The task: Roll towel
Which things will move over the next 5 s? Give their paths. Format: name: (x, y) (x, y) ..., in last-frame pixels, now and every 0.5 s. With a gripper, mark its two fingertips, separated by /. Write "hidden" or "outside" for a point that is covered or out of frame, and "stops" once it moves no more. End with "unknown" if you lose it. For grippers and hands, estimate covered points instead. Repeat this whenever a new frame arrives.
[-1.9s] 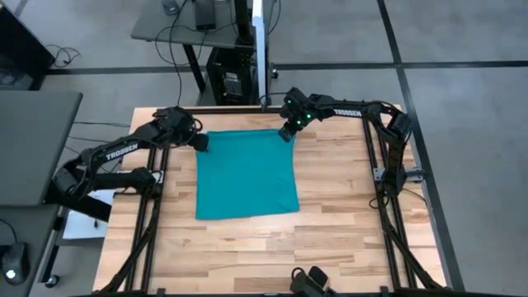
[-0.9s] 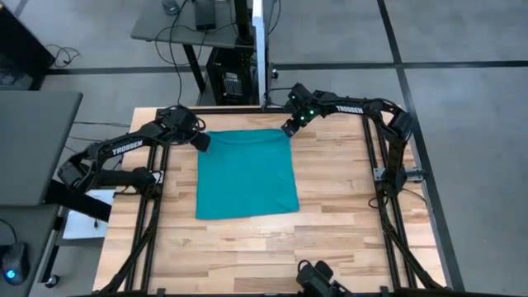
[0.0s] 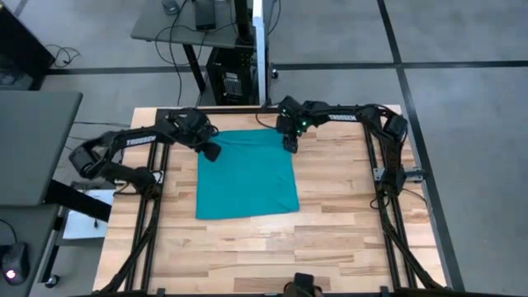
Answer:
robot's left gripper: (215, 150)/(218, 153) (219, 152)/(222, 155) (230, 157)/(233, 160) (231, 162)/(234, 165) (232, 157)/(236, 160) (211, 154)/(215, 158) (209, 144)/(212, 147) (211, 139)/(215, 142) (204, 138)/(207, 141) (196, 132)/(200, 135) (205, 135)/(209, 137)
robot's right gripper: (282, 143)/(283, 135) (279, 149)/(279, 141) (274, 145)/(275, 136) (277, 136)/(279, 128) (276, 122)/(280, 115) (274, 167)/(274, 161) (265, 173)/(265, 168) stops

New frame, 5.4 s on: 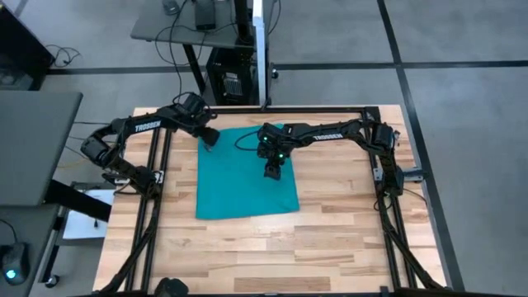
robot's left gripper: (209, 133)/(212, 136) (206, 139)/(210, 142) (199, 120)/(202, 123) (209, 158)/(211, 162) (206, 199)/(208, 202) (201, 208)/(203, 212) (206, 208)/(208, 212) (205, 207)/(207, 211) (205, 208)/(207, 212) (215, 200)/(216, 206) (206, 212)/(205, 224)
robot's right gripper: (264, 176)/(265, 170) (264, 176)/(265, 170) (264, 176)/(265, 171) (276, 173)/(277, 166) (275, 191)/(276, 183) (286, 196)/(287, 188) (274, 182)/(276, 174) (281, 164)/(283, 157) (284, 163)/(285, 156) (270, 159)/(270, 150) (294, 221)/(291, 205)

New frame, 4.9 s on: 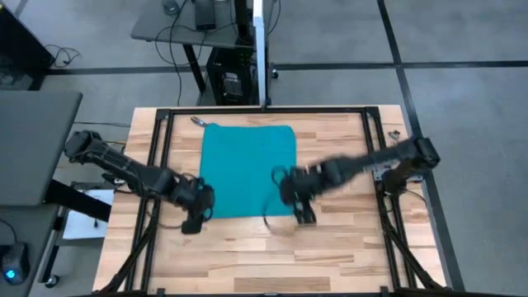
teal towel: (248, 172) (248, 172) (248, 172) (248, 172) (248, 172) (248, 172) (249, 173) (251, 180) (254, 188) stops
robot's left gripper: (209, 205)/(208, 216) (202, 219)/(202, 230) (208, 211)/(209, 222) (208, 207)/(209, 217) (207, 204)/(209, 215) (208, 205)/(210, 216) (209, 213)/(209, 215) (208, 224)/(208, 224) stops
robot's right gripper: (290, 206)/(288, 191) (291, 229)/(290, 213) (291, 220)/(291, 205) (287, 220)/(286, 206) (288, 209)/(287, 197) (289, 212)/(288, 201) (289, 212)/(289, 206) (294, 224)/(294, 224) (296, 230)/(296, 227) (302, 245)/(302, 234) (300, 241)/(299, 229)

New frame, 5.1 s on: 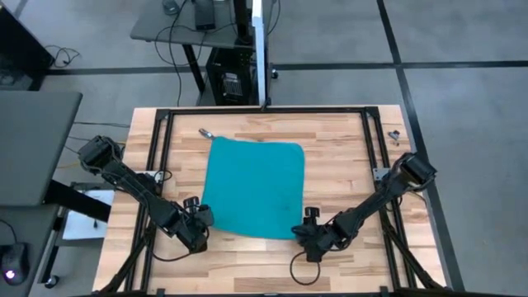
teal towel: (254, 189) (254, 189) (253, 192) (252, 195) (251, 201) (252, 212) (252, 208) stops
robot's left gripper: (208, 226)/(208, 226) (209, 227)/(209, 227) (209, 227)/(209, 227) (208, 229)/(208, 229) (201, 248)/(201, 248) (199, 256)/(199, 256) (207, 238)/(207, 238) (206, 225)/(206, 225) (209, 223)/(209, 223) (210, 218)/(211, 222) (208, 226)/(208, 232)
robot's right gripper: (298, 240)/(298, 228) (299, 236)/(298, 225) (294, 245)/(293, 233) (291, 241)/(291, 231) (299, 251)/(299, 251) (304, 254)/(304, 254) (304, 240)/(304, 240) (300, 229)/(300, 229) (301, 228)/(301, 228) (296, 223)/(298, 218) (288, 230)/(289, 220)

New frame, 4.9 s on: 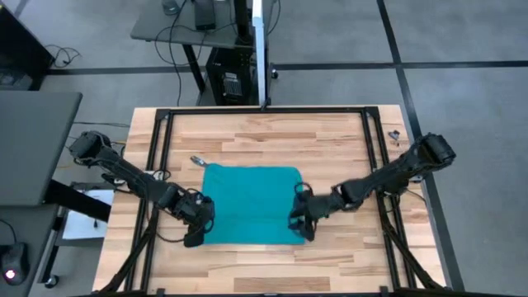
teal towel: (252, 205) (254, 205) (255, 205) (256, 205) (257, 205) (257, 205) (257, 205) (257, 205) (256, 209) (254, 220) (252, 229)
robot's left gripper: (208, 224)/(207, 230) (208, 224)/(208, 229) (210, 219)/(210, 225) (217, 211)/(217, 218) (216, 228)/(215, 238) (220, 241)/(219, 251) (217, 231)/(218, 240) (219, 229)/(220, 238) (220, 234)/(220, 235) (211, 260)/(211, 260) (209, 268)/(209, 268)
robot's right gripper: (288, 226)/(290, 217) (285, 233)/(286, 224) (289, 233)/(289, 224) (287, 216)/(288, 205) (297, 248)/(296, 237) (294, 250)/(294, 240) (294, 246)/(294, 236) (293, 243)/(294, 233) (295, 242)/(295, 241) (300, 254)/(300, 254) (303, 260)/(303, 260)

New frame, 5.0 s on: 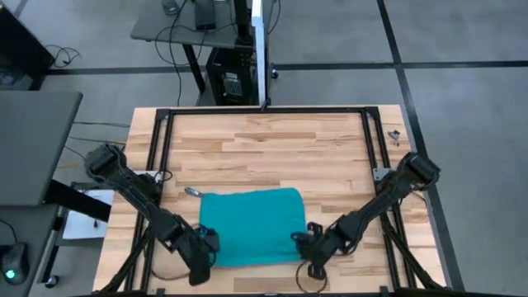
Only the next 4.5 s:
robot's left gripper: (209, 268)/(209, 268) (209, 247)/(209, 247) (210, 241)/(210, 241) (210, 237)/(211, 238) (204, 229)/(206, 234) (221, 233)/(223, 239) (213, 227)/(214, 231) (224, 234)/(225, 239) (223, 228)/(222, 236) (213, 253)/(213, 263)
robot's right gripper: (303, 260)/(303, 260) (300, 242)/(300, 242) (300, 232)/(300, 232) (297, 228)/(297, 226) (294, 223)/(296, 217) (274, 232)/(275, 224) (274, 238)/(274, 231) (273, 230)/(273, 222) (298, 228)/(296, 219) (303, 255)/(302, 242)

